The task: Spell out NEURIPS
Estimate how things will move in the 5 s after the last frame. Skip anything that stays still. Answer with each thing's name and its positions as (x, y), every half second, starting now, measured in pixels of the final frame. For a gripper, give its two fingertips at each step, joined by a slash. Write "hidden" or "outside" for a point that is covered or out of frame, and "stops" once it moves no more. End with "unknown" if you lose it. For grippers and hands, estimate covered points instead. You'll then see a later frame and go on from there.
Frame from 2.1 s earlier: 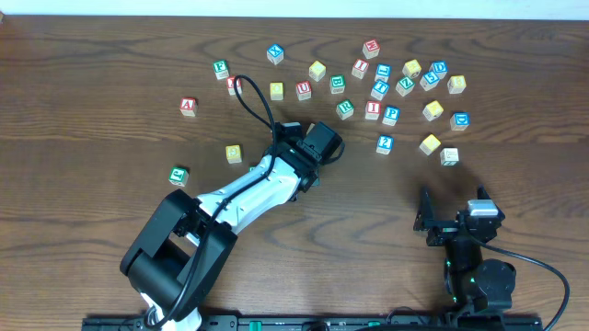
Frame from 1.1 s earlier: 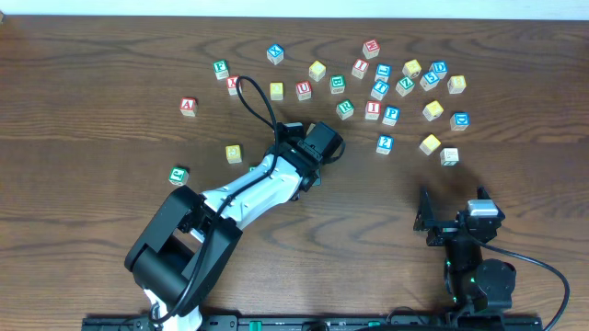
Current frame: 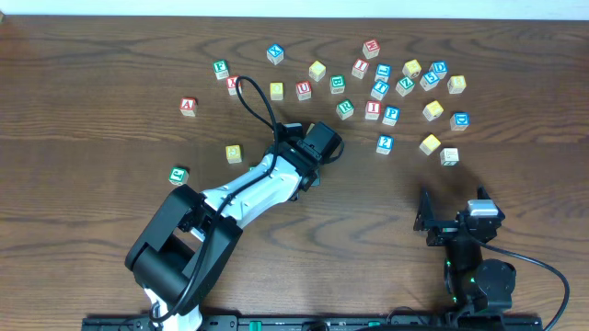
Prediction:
robot's left gripper: (282, 172)/(298, 171) (281, 174)/(297, 173) (282, 173)/(298, 172) (286, 159)/(304, 159) (282, 143)/(309, 145) (288, 112)/(316, 115) (270, 105)/(298, 108) (262, 94)/(291, 97) (238, 87)/(268, 88) (207, 76)/(249, 75) (184, 83)/(225, 88)

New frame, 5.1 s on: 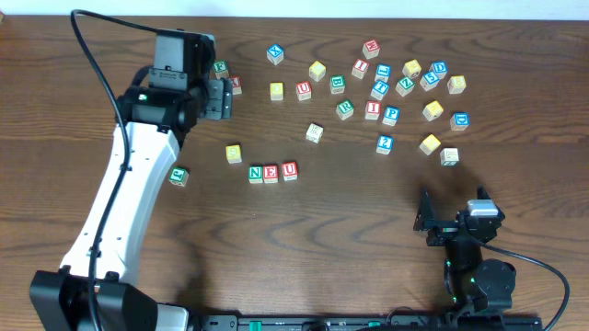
robot's right gripper: (425, 188)/(475, 186) (418, 189)/(468, 183) (429, 127)/(484, 121) (402, 44)/(448, 43) (360, 56)/(405, 51) (349, 92)/(390, 80) (344, 91)/(385, 76) (337, 106)/(376, 94) (327, 103)/(365, 90) (322, 101)/(359, 87) (328, 104)/(363, 92)

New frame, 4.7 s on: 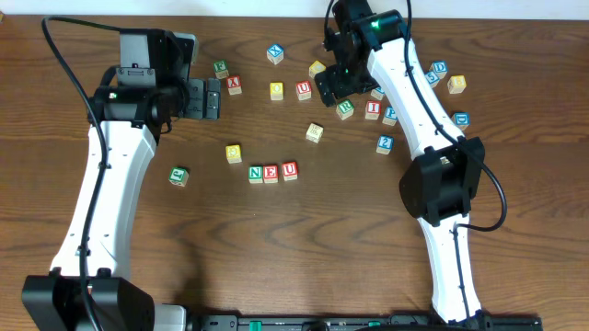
robot's right gripper: (326, 99)/(364, 86) (329, 108)/(361, 97) (331, 107)/(358, 98) (332, 116)/(358, 107) (332, 118)/(357, 109) stops

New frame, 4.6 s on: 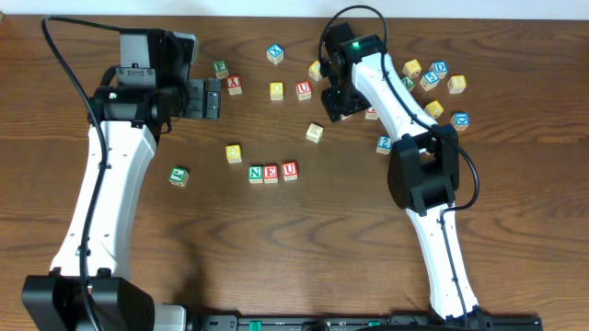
robot's right gripper: (334, 118)/(353, 111) (335, 116)/(353, 108) (338, 114)/(353, 108) (339, 113)/(351, 108) (342, 112)/(349, 109) (342, 112)/(349, 109) (342, 113)/(349, 110) (341, 110)/(348, 107) (341, 101)/(349, 98) (336, 80)/(344, 77) (344, 124)/(352, 122)

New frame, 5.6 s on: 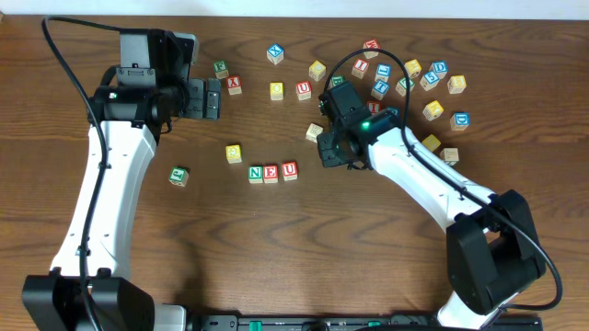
robot's right gripper: (329, 151)/(338, 150) (328, 152)/(336, 151) (323, 161)/(331, 160) (325, 168)/(333, 167) (313, 175)/(321, 173) (311, 173)/(319, 172) (306, 170)/(313, 169) stops

